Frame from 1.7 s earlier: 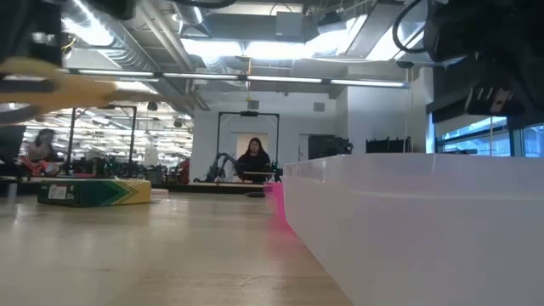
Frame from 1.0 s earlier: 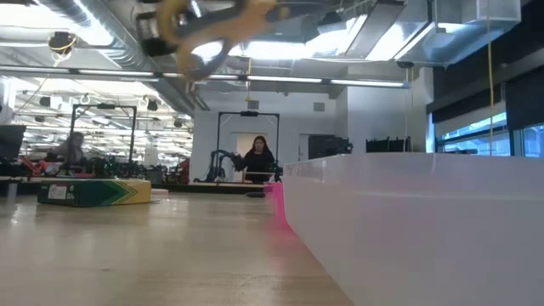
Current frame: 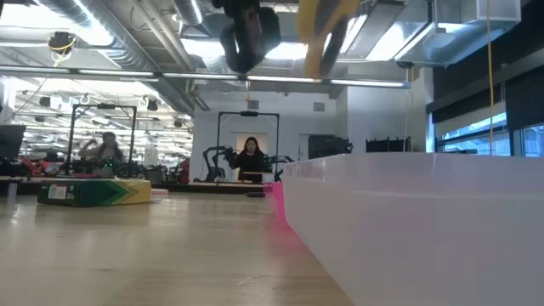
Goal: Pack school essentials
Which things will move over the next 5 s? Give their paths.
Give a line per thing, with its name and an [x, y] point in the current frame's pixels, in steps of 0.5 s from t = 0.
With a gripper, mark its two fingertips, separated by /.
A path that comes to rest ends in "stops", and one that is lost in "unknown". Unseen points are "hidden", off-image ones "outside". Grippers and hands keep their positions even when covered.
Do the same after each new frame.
yellow-handled scissors: [327, 23] [347, 60] [348, 92] [329, 110] [327, 113] hidden hidden hidden hidden hidden hidden
translucent white plastic case: [429, 226] [429, 226] [412, 227] [358, 229] [311, 229] [308, 229] [308, 229] [308, 229] [308, 229] [346, 227] [366, 223]
robot's left gripper: outside [368, 24]/[368, 22] [325, 73]/[325, 70] [241, 141]/[240, 138] [242, 151]/[235, 136] [254, 106]/[247, 84] outside [192, 56]/[194, 50] [167, 79]/[170, 75] [165, 84]/[168, 80] [142, 93]/[146, 90]
robot's right gripper: outside outside outside outside outside outside outside [435, 68]/[432, 73] [417, 168]/[414, 171] [372, 195]/[370, 197] [351, 141]/[350, 144]

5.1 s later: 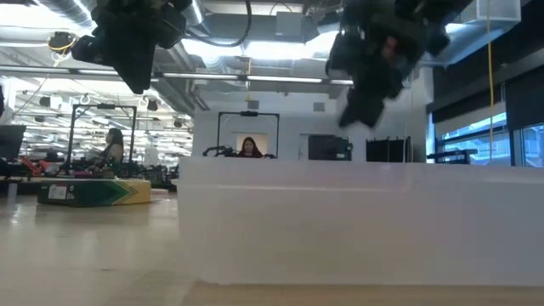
robot's left gripper: [140, 93]/[145, 90] [123, 88]/[128, 85] [111, 92]/[116, 90] [66, 94]/[70, 93] [68, 116]/[81, 110] [75, 155]/[105, 146] [87, 177]/[117, 170] [92, 192]/[120, 188] [89, 203]/[117, 206] stops
robot's right gripper: [340, 122]/[340, 124] [336, 55]/[334, 58] [341, 46]/[339, 49] stops

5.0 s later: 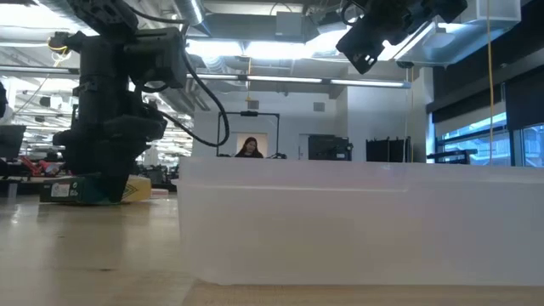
translucent white plastic case: [369, 222] [369, 222] [369, 222] [369, 222] [369, 222] [369, 222] [369, 222] [379, 225] stops
green and yellow crayon box: [96, 189] [146, 142] [198, 63] [238, 62] [279, 62] [310, 67] [310, 73] [317, 103] [320, 113] [320, 113] [323, 121]
robot's left gripper: [90, 203]/[113, 205] [151, 164]/[169, 150] [188, 74]/[192, 27] [225, 38]/outside [307, 68]/[308, 9] [324, 105]/[324, 53] [326, 112]/[323, 66] [323, 158]/[318, 127] [324, 157]/[319, 126] [323, 157]/[320, 126] [322, 160]/[319, 122]
robot's right gripper: [340, 46]/[338, 49] [340, 46]/[338, 49] [341, 46]/[339, 49] outside outside outside outside stops

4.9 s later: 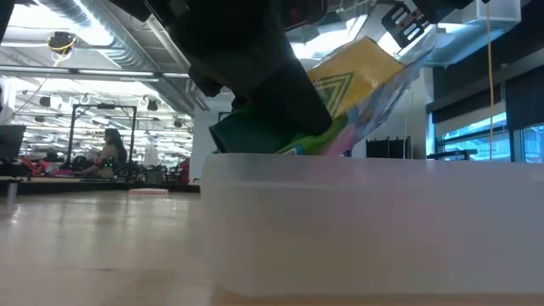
translucent white plastic case: [382, 226] [382, 226] [382, 226] [382, 226] [378, 223] [373, 224] [366, 229] [366, 229] [367, 230] [378, 229] [391, 222]
green and yellow crayon box: [320, 114] [331, 151] [340, 181] [339, 181] [335, 182] [334, 183] [361, 183] [361, 183] [362, 183] [367, 183] [367, 181]
robot's left gripper: [322, 159]/[320, 124] [319, 154]/[319, 105] [287, 136]/[288, 94] [267, 169]/[268, 134] [270, 180]/[277, 160] [289, 154]/[290, 124] [302, 141]/[286, 98] [302, 151]/[285, 110] [296, 163]/[286, 123] [259, 151]/[248, 107] [234, 90]/[229, 45]
robot's right gripper: outside outside outside outside outside outside outside [472, 75]/[466, 81] [457, 170]/[453, 173] [434, 211]/[431, 212] [369, 202]/[368, 202]

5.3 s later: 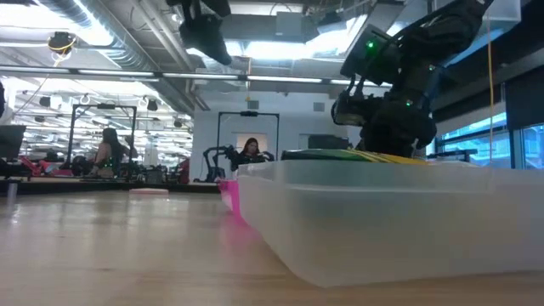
translucent white plastic case: [400, 218] [398, 208] [395, 202] stops
green and yellow crayon box: [367, 179] [359, 181] [355, 183] stops
robot's left gripper: [228, 62]/[226, 16] [225, 56]/[220, 8] [219, 65]/[222, 24] [228, 94]/[243, 75] [213, 126]/[233, 116] [234, 161]/[247, 156] [238, 164]/[254, 161] [247, 184]/[258, 187] [254, 194]/[264, 198] stops
robot's right gripper: [354, 196]/[354, 197] [340, 190]/[340, 190] [331, 178]/[331, 178] [338, 79]/[337, 80] [345, 58]/[344, 60] [344, 57]/[344, 60] [342, 66]/[342, 68] stops

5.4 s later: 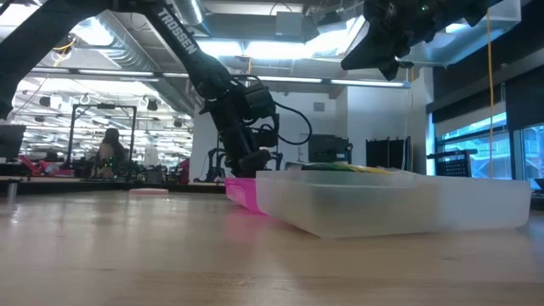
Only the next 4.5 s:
purple pen: hidden hidden hidden hidden [272, 162] [276, 150] [283, 132] [305, 123] [323, 143] [331, 164]
robot's left gripper: [258, 197]/[260, 198] [259, 197]/[259, 197] [256, 197]/[257, 197] [247, 185]/[248, 185] [245, 164]/[246, 164] [251, 150]/[252, 149] [255, 129]/[256, 128] [282, 120]/[284, 119] [292, 148]/[293, 147] [298, 167]/[301, 165]
robot's right gripper: [342, 66]/[342, 68] [342, 66]/[342, 68] [344, 59]/[343, 62] [346, 56]/[346, 58] [346, 64]/[346, 66] [356, 59]/[355, 61] [392, 61]/[390, 65] [432, 61]/[429, 66] [438, 67]/[435, 72] [440, 68]/[437, 73]

